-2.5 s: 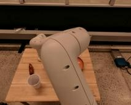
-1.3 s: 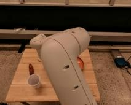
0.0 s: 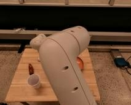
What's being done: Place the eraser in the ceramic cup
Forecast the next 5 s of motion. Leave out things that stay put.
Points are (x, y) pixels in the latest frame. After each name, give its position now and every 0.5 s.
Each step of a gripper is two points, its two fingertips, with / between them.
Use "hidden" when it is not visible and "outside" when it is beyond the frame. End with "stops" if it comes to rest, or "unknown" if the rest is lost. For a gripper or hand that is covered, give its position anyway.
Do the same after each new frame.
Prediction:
robot's right gripper: (53, 69)/(44, 63) (59, 71)/(50, 63) (64, 72)/(57, 63) (65, 73)/(60, 64) (64, 74)/(61, 64) (63, 73)/(62, 61) (61, 73)/(62, 61) (59, 73)/(60, 61) (56, 72)/(57, 61) (54, 72)/(54, 62) (51, 73)/(51, 63)

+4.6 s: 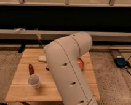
orange and black eraser: (52, 69) hidden hidden hidden (45, 58) (38, 60) (30, 64) (26, 70) (21, 76) (23, 80) (24, 82)
robot's right gripper: (53, 72)/(53, 62) (51, 73)/(51, 63) (51, 70)/(51, 66) (49, 65)/(49, 64) (45, 61)/(45, 60) (37, 61)/(37, 61) (30, 65)/(29, 64) (23, 71)/(22, 70) (20, 77)/(20, 77) (22, 81)/(21, 80) (22, 83)/(22, 82)

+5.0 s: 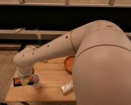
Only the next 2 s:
orange and black eraser: (24, 82) (25, 82) (27, 81) (29, 80) (35, 81)
robot's right gripper: (22, 83)/(22, 82) (23, 84)/(22, 83) (27, 87)/(24, 78) (30, 90)/(26, 74) (30, 88)/(26, 73)

